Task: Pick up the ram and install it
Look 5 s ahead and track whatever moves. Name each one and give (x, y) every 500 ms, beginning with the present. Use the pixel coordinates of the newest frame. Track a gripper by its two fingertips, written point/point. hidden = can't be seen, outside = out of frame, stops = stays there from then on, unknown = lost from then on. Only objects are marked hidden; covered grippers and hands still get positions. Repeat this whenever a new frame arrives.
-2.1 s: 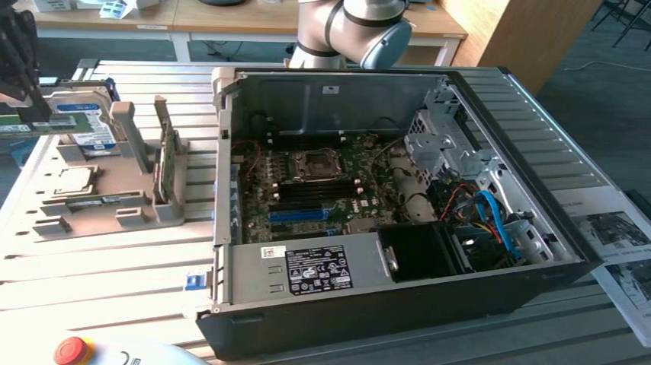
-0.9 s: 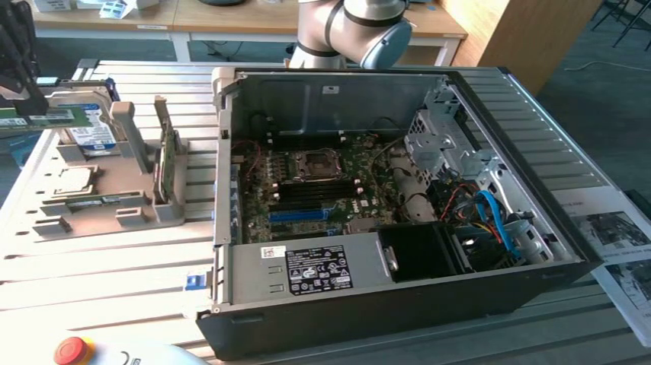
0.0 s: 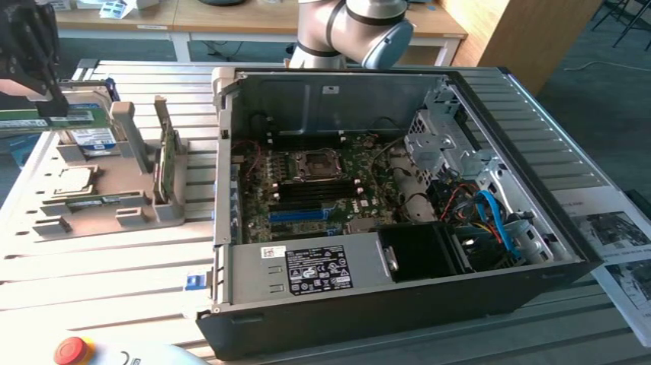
green RAM stick: (31, 120) (39, 120) (49, 121) (58, 122) (57, 121) (61, 121) (70, 122) (89, 123) (103, 124) (107, 124) (108, 123)
gripper: (58, 116)/(58, 117) (68, 116)/(68, 117) (78, 117)/(77, 118) (82, 117)/(82, 118) (81, 115)/(81, 116) (82, 115)/(81, 116) (94, 116)/(94, 117) (112, 118)/(112, 119) (127, 119)/(127, 120) stops

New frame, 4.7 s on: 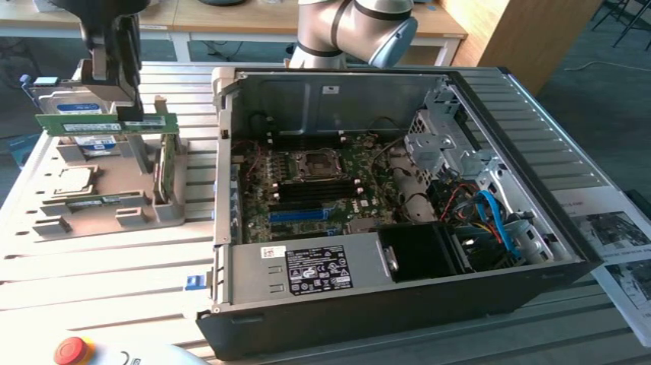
green RAM stick: (109, 125) (108, 122) (111, 122) (118, 122) (131, 122) (143, 123) (156, 124) (169, 124) (182, 125) (194, 126) (205, 126)
gripper: (131, 119)/(131, 120) (130, 116)/(130, 118) (131, 116)/(131, 117) (140, 117)/(139, 118) (151, 117)/(151, 118) (164, 117)/(164, 118) (176, 118)/(176, 119) (189, 118)/(189, 119) (201, 119)/(201, 120) (212, 119)/(212, 120) (224, 120)/(224, 121)

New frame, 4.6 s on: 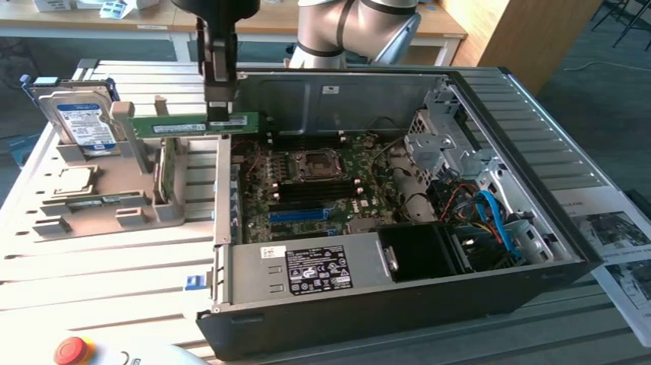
green RAM stick: (196, 126) (208, 126) (219, 127) (231, 128) (243, 128) (256, 129) (270, 130) (284, 131) (297, 132) (310, 133) (322, 134)
gripper: (215, 120)/(215, 121) (226, 120)/(226, 121) (237, 121)/(238, 122) (249, 121)/(249, 122) (261, 122)/(262, 123) (275, 123)/(275, 124) (288, 124)/(288, 125) (302, 124)/(302, 125) (316, 125)/(316, 126) (329, 126)/(330, 127) (343, 126)/(344, 127)

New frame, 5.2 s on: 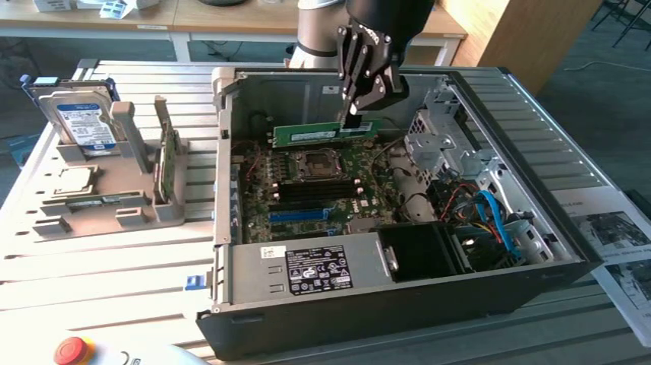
green RAM stick: (327, 134) (327, 134) (327, 133) (327, 133) (327, 133) (326, 130) (326, 127) (325, 123) (323, 118) stops
gripper: (346, 126)/(346, 127) (346, 126)/(346, 127) (346, 126)/(346, 127) (346, 126)/(346, 127) (347, 126)/(347, 127) (347, 125)/(347, 126) (345, 121)/(346, 122) (343, 116)/(344, 117) (341, 110)/(342, 111) stops

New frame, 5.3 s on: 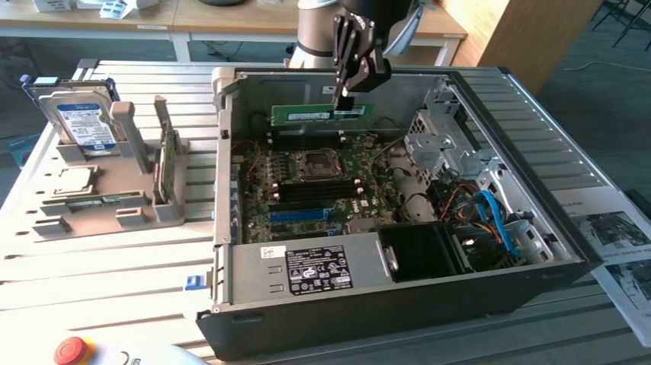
green RAM stick: (322, 115) (322, 118) (322, 121) (322, 121) (322, 122) (322, 124) (322, 127) (322, 131) (322, 135) stops
gripper: (339, 108)/(340, 109) (339, 111)/(340, 112) (339, 114)/(340, 115) (339, 114)/(340, 115) (339, 114)/(339, 115) (339, 117)/(340, 117) (339, 120)/(340, 121) (339, 124)/(339, 125) (338, 129)/(338, 129) (337, 133)/(337, 134) (336, 137)/(337, 138)

